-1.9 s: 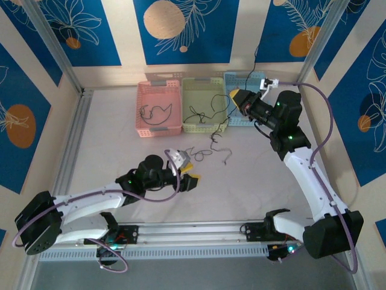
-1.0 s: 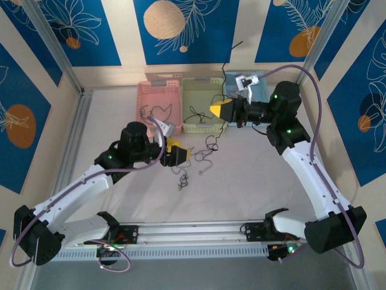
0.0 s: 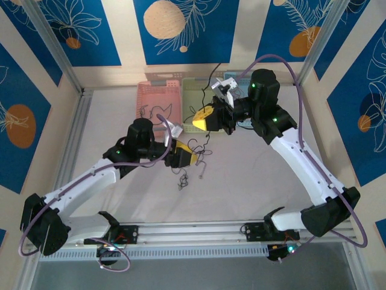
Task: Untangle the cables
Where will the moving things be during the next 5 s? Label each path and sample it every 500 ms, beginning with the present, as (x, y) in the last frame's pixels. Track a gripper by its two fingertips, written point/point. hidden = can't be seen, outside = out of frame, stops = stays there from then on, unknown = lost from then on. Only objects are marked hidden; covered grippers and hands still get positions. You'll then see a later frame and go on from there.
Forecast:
long thick black cable: (204, 111) (201, 108) (200, 106) (203, 106) (211, 108) (211, 108) (211, 108) (211, 108) (213, 106) (217, 106) (217, 104)
robot's left gripper: (191, 150)/(197, 157) (192, 155)/(197, 162) (195, 154)/(199, 160) (194, 159)/(195, 160) (192, 157)/(196, 162) (188, 147)/(193, 154) (186, 153)/(191, 160) (195, 161)/(199, 172) (196, 157)/(201, 169) (185, 157)/(192, 171) (192, 159)/(200, 172)
robot's right gripper: (193, 123)/(193, 123) (189, 114)/(189, 114) (187, 107)/(187, 107) (193, 107)/(193, 106) (201, 113)/(201, 113) (201, 122)/(201, 122) (197, 125)/(196, 125) (196, 115)/(195, 115) (198, 114)/(198, 114) (203, 114)/(203, 114) (202, 113)/(202, 112)

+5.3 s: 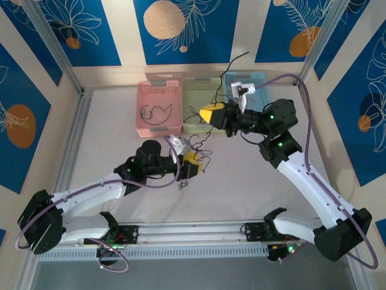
long thick black cable: (216, 103) (216, 103) (200, 129) (206, 103) (212, 77) (206, 89) (199, 101) (203, 105) (206, 108) stops
short hooked black cable: (199, 152) (194, 155) (183, 156) (175, 157) (167, 158) (168, 159) (168, 161) (170, 161) (171, 162) (173, 163) (177, 165)
robot's left gripper: (198, 158)/(203, 166) (193, 160)/(193, 161) (184, 158)/(184, 158) (180, 154)/(180, 155) (165, 159)/(165, 160) (165, 162)/(165, 162) (165, 163)/(166, 163) (166, 164)/(166, 164) (168, 164)/(168, 165) (169, 165)/(170, 165) (175, 167)/(175, 167)
robot's right gripper: (200, 111)/(200, 111) (203, 109)/(203, 109) (196, 129)/(197, 129) (209, 126)/(210, 125) (211, 79)/(211, 79) (204, 94)/(204, 94) (199, 111)/(199, 111) (202, 115)/(202, 115) (199, 104)/(206, 106) (202, 101)/(209, 104) (193, 134)/(199, 127)

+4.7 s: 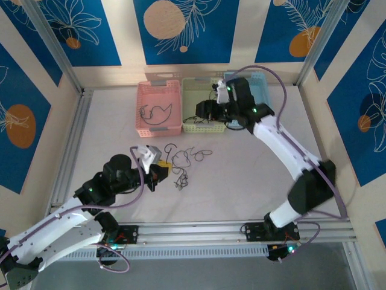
short hooked black cable: (174, 163) (180, 166) (182, 170) (188, 155) (194, 127) (201, 100) (202, 109) stops
thin looped black cable: (193, 156) (193, 156) (193, 156) (193, 156) (193, 156) (193, 156) (193, 156) (193, 156) (193, 156) (194, 153) (200, 136)
robot's left gripper: (171, 165)/(172, 166) (178, 168)/(178, 168) (182, 172)/(182, 172) (182, 172)/(183, 173) (158, 156)/(173, 173) (149, 160)/(168, 171) (155, 165)/(173, 173) (161, 168)/(177, 174) (155, 170)/(171, 175) stops
robot's right gripper: (196, 111)/(204, 112) (185, 148)/(189, 139) (178, 160)/(179, 151) (177, 157)/(177, 157) (204, 112)/(204, 112) (207, 87)/(208, 87) (204, 93)/(215, 95) (198, 125)/(209, 126) (187, 148)/(197, 150) (191, 151)/(192, 151) (204, 120)/(204, 120)

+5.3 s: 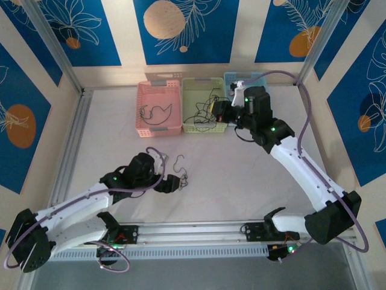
thin looped black cable: (206, 118) (207, 98) (205, 103) (203, 108) stops
thin knotted black cable: (182, 175) (182, 175) (182, 175) (182, 175) (182, 175) (182, 175) (181, 161) (179, 149) (178, 148) (176, 141) (175, 138)
robot's left gripper: (162, 175)/(178, 180) (163, 171)/(179, 175) (157, 167)/(173, 169) (164, 167)/(177, 167) (169, 165)/(177, 166) (175, 166)/(176, 166) (178, 153)/(178, 154) (174, 135)/(174, 136) (173, 128)/(173, 128) (172, 125)/(172, 125) (168, 125)/(169, 125)
robot's right gripper: (212, 106)/(212, 106) (211, 88)/(211, 88) (199, 91)/(208, 94) (217, 117)/(227, 119) (224, 134)/(234, 135) (226, 133)/(236, 135) (226, 137)/(235, 139) (208, 146)/(217, 144) (183, 173)/(187, 160) (179, 158)/(182, 152) (182, 152)/(182, 152)

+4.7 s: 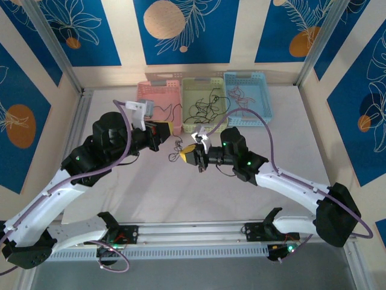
thin knotted black cable: (176, 140) (175, 137) (173, 134) (184, 123) (201, 107) (203, 109) stops
robot's left gripper: (172, 125)/(172, 125) (157, 120)/(158, 120) (133, 112)/(134, 112) (140, 110)/(140, 110) (191, 99)/(191, 99) (201, 111)/(206, 111) (187, 108)/(198, 110) (119, 135)/(144, 136) (109, 144)/(132, 143) (113, 142)/(135, 143) (112, 136)/(133, 137)
robot's right gripper: (181, 153)/(181, 153) (189, 155)/(189, 155) (202, 154)/(203, 154) (212, 135)/(212, 135) (215, 101)/(215, 101) (209, 102)/(216, 104) (218, 102)/(227, 103) (252, 126)/(269, 130) (260, 140)/(274, 144) (252, 138)/(266, 139) (248, 133)/(267, 134)

